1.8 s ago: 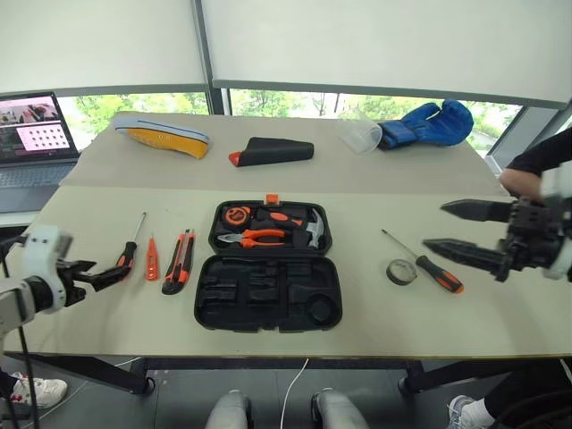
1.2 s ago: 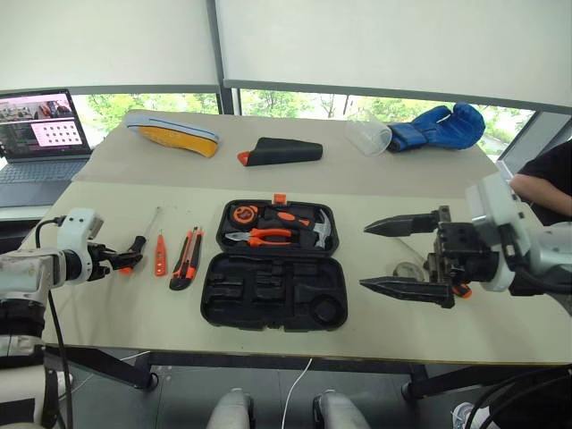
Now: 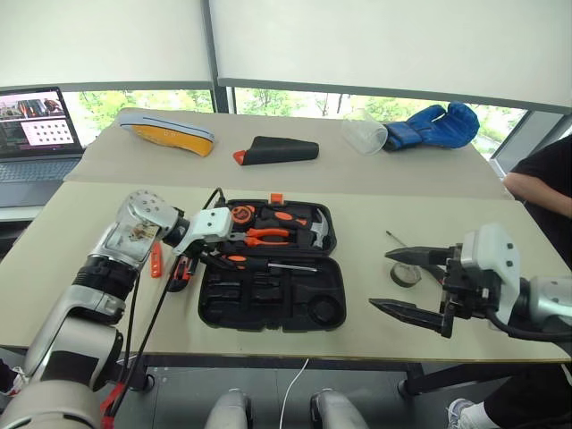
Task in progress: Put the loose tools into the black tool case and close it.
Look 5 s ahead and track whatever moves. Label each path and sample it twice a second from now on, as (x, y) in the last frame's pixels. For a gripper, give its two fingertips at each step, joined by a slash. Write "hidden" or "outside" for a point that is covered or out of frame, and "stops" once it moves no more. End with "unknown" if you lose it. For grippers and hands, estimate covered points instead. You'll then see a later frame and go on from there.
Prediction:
black and orange Phillips screwdriver: (434, 269) (434, 269) (434, 269) (437, 270) (435, 269) (436, 267) (440, 264) (422, 253) (369, 261) (315, 269) (290, 272)
left gripper: (234, 260)/(236, 269) (231, 261)/(230, 273) (258, 243)/(257, 258) (261, 251)/(259, 260) (276, 235)/(268, 260) (288, 226)/(277, 263) (289, 236)/(277, 273) (265, 244)/(256, 280) (254, 243)/(247, 279) (244, 242)/(238, 279) (235, 240)/(232, 277)
right gripper: (384, 255)/(368, 300) (386, 250)/(369, 295) (384, 252)/(367, 295) (386, 253)/(367, 294) (441, 256)/(413, 284) (470, 261)/(443, 277) (458, 265)/(441, 276) (435, 258)/(423, 265) (382, 263)/(374, 271) (329, 268)/(325, 277) (293, 263)/(293, 273)

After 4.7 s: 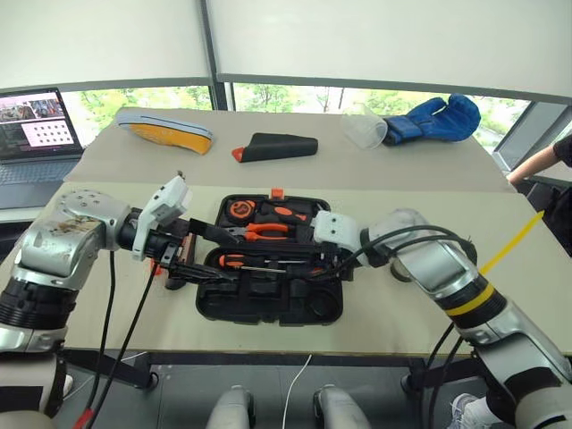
orange voltage tester pen: (156, 255) (151, 256) (149, 257) (148, 257) (154, 254) (148, 256) (153, 255) (206, 248) (226, 267) (239, 279) (243, 279)
left gripper: (240, 241)/(235, 279) (230, 238)/(229, 275) (217, 235)/(222, 269) (134, 270)/(154, 293) (108, 287)/(135, 298) (155, 241)/(163, 246) (157, 244)/(161, 250) (213, 241)/(210, 252) (233, 260)/(230, 272) (247, 265)/(243, 278) (251, 243)/(250, 262)
right gripper: (308, 270)/(306, 279) (287, 262)/(289, 273) (270, 257)/(281, 273) (289, 225)/(285, 262) (302, 231)/(295, 273) (306, 243)/(297, 288) (310, 240)/(299, 286) (318, 254)/(306, 298) (325, 250)/(307, 292) (329, 249)/(309, 289) (331, 256)/(310, 296)

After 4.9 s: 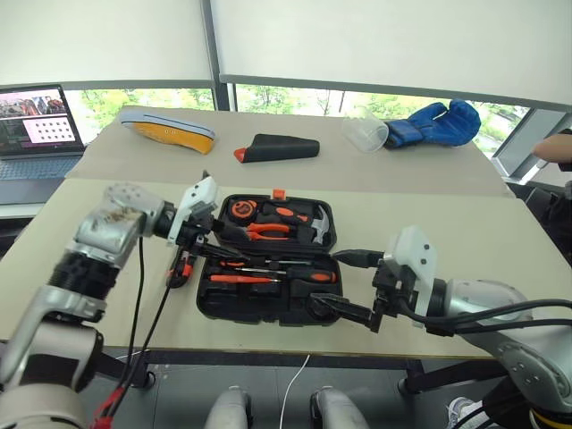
orange and black utility knife: (183, 257) (185, 257) (183, 258) (182, 258) (182, 258) (179, 260) (184, 254) (225, 202) (243, 267) (256, 305) (257, 304)
left gripper: (250, 238)/(249, 259) (256, 263)/(254, 272) (255, 272)/(252, 278) (250, 269)/(248, 275) (146, 275)/(169, 286) (148, 260)/(178, 270) (177, 262)/(186, 269) (206, 209)/(211, 224) (218, 260)/(217, 282) (229, 288)/(224, 315) (234, 291)/(230, 311)
right gripper: (331, 256)/(310, 296) (331, 258)/(312, 297) (332, 257)/(312, 296) (330, 256)/(311, 295) (306, 242)/(296, 286) (305, 246)/(297, 290) (311, 245)/(299, 290) (317, 259)/(306, 305) (331, 267)/(313, 311) (338, 276)/(321, 321) (339, 277)/(324, 323)

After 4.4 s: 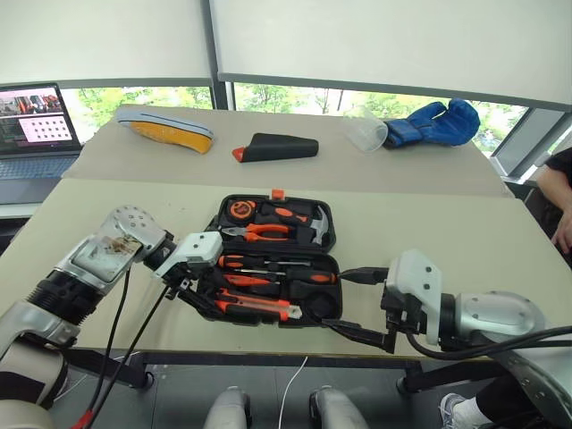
roll of black tape: hidden hidden hidden hidden (408, 273) (405, 272) (409, 270) (353, 286) (332, 296) (325, 304) (324, 306)
left gripper: (228, 288)/(223, 316) (233, 290)/(229, 312) (237, 293)/(234, 307) (247, 286)/(243, 295) (277, 254)/(269, 278) (301, 237)/(292, 282) (302, 243)/(292, 288) (295, 257)/(282, 302) (277, 266)/(264, 313) (273, 260)/(263, 305) (209, 266)/(206, 278)
right gripper: (338, 275)/(321, 321) (339, 277)/(323, 322) (340, 278)/(325, 324) (344, 281)/(330, 326) (379, 278)/(361, 316) (416, 268)/(396, 297) (411, 268)/(397, 281) (351, 289)/(337, 303) (330, 300)/(319, 313) (326, 278)/(321, 316) (367, 270)/(366, 281)

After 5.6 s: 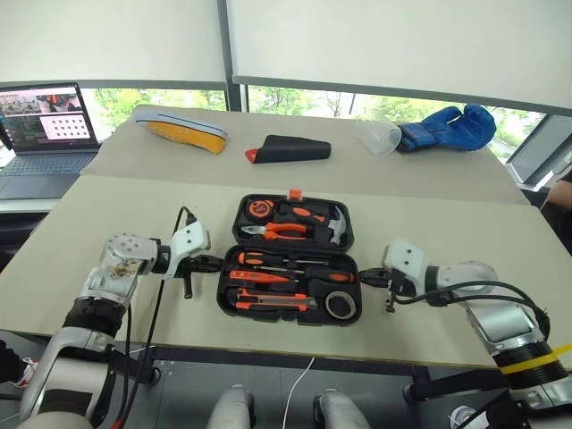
black and orange flathead screwdriver: (273, 259) (279, 266) (283, 278) (282, 291) (282, 287) (280, 286) (280, 287) (280, 285) (290, 247) (294, 246) hidden
black and orange Phillips screwdriver: (311, 273) (320, 282) (325, 290) (325, 302) (324, 302) (321, 301) (322, 302) (321, 300) (329, 256) (332, 257) hidden
orange voltage tester pen: (261, 277) (265, 282) (272, 299) (272, 314) (270, 307) (267, 306) (266, 308) (266, 306) (279, 266) (284, 262) hidden
orange and black utility knife: (272, 301) (278, 306) (287, 324) (288, 341) (284, 335) (281, 334) (281, 336) (281, 333) (294, 287) (297, 283) hidden
roll of black tape: (340, 305) (350, 315) (360, 323) (363, 336) (358, 338) (354, 337) (355, 339) (354, 334) (361, 285) (362, 284) hidden
black plastic tool case: (290, 260) (299, 268) (304, 278) (304, 290) (302, 287) (299, 286) (299, 286) (299, 284) (309, 230) (315, 230) (313, 262)
left gripper: (225, 262)/(223, 266) (229, 267)/(226, 273) (239, 269)/(236, 274) (243, 273)/(241, 278) (236, 262)/(236, 268) (217, 251)/(221, 261) (252, 239)/(251, 244) (242, 237)/(241, 242) (247, 200)/(246, 206) (253, 200)/(250, 207) (202, 219)/(218, 241)
right gripper: (358, 273)/(358, 278) (369, 290)/(369, 296) (369, 278)/(369, 283) (367, 280)/(368, 284) (376, 281)/(374, 286) (385, 255)/(375, 263) (357, 252)/(351, 258) (357, 249)/(353, 254) (365, 206)/(365, 212) (376, 212)/(373, 218) (420, 254)/(407, 270)

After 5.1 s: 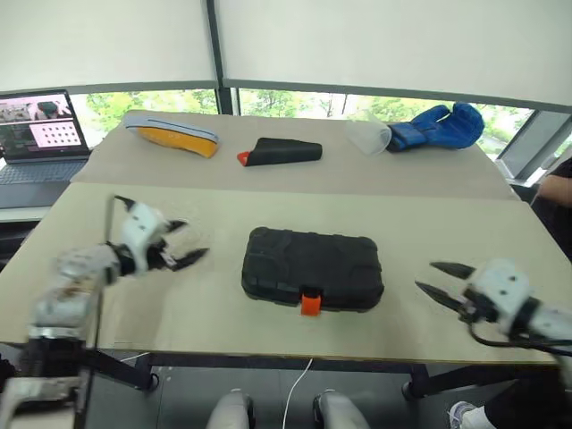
black plastic tool case: (312, 269) (312, 268) (321, 265) (328, 266) (322, 265) (322, 265) (322, 264) (323, 262) (324, 260) stops
left gripper: (189, 223)/(209, 249) (244, 214)/(248, 227) (266, 228)/(264, 233) (284, 218)/(283, 222) (326, 265)/(324, 271) (326, 264)/(324, 270) (327, 264)/(325, 269) (331, 264)/(328, 269) (334, 264)/(331, 269) (332, 259)/(329, 265) (334, 258)/(332, 264)
right gripper: (430, 264)/(415, 282) (369, 323)/(368, 328) (358, 292)/(355, 297) (375, 289)/(374, 293) (366, 287)/(366, 290) (366, 284)/(365, 287) (374, 301)/(373, 304) (370, 290)/(369, 294) (366, 280)/(365, 284) (361, 272)/(360, 275) (339, 248)/(338, 252)

